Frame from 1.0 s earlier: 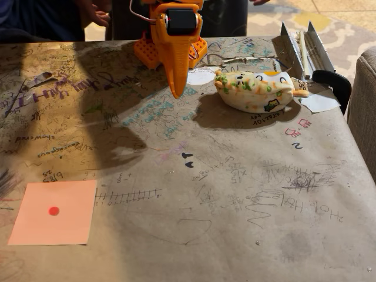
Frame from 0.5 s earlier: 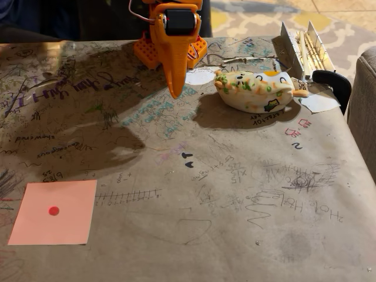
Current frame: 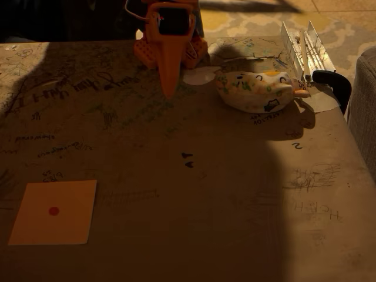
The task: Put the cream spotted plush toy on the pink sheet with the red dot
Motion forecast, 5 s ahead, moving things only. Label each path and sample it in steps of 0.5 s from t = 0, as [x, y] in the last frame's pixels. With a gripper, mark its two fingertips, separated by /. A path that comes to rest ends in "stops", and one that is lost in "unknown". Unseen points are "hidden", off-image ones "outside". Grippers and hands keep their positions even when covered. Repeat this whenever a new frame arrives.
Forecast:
orange robot gripper: [169, 98]/[169, 96] [170, 98]/[170, 96] [175, 98]/[175, 96] [166, 98]/[166, 96] [172, 98]/[172, 96] [126, 93]/[123, 91] [126, 97]/[111, 54] [126, 100]/[100, 17] [139, 103]/[81, 13] [158, 102]/[151, 94] [172, 97]/[186, 95]

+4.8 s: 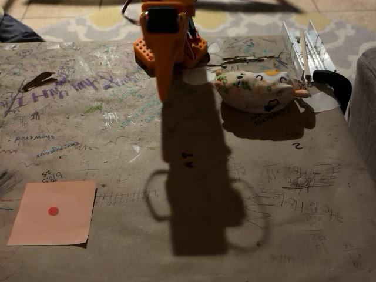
cream spotted plush toy: [257, 92] [257, 92] [257, 92] [255, 92] [235, 99] [189, 6] hidden hidden hidden hidden [21, 267]
orange robot gripper: [163, 102]/[163, 100] [186, 90]/[221, 87] [211, 80]/[275, 75] [230, 85]/[265, 83] [221, 86]/[239, 91] outside outside outside outside outside [75, 40]/[70, 37]

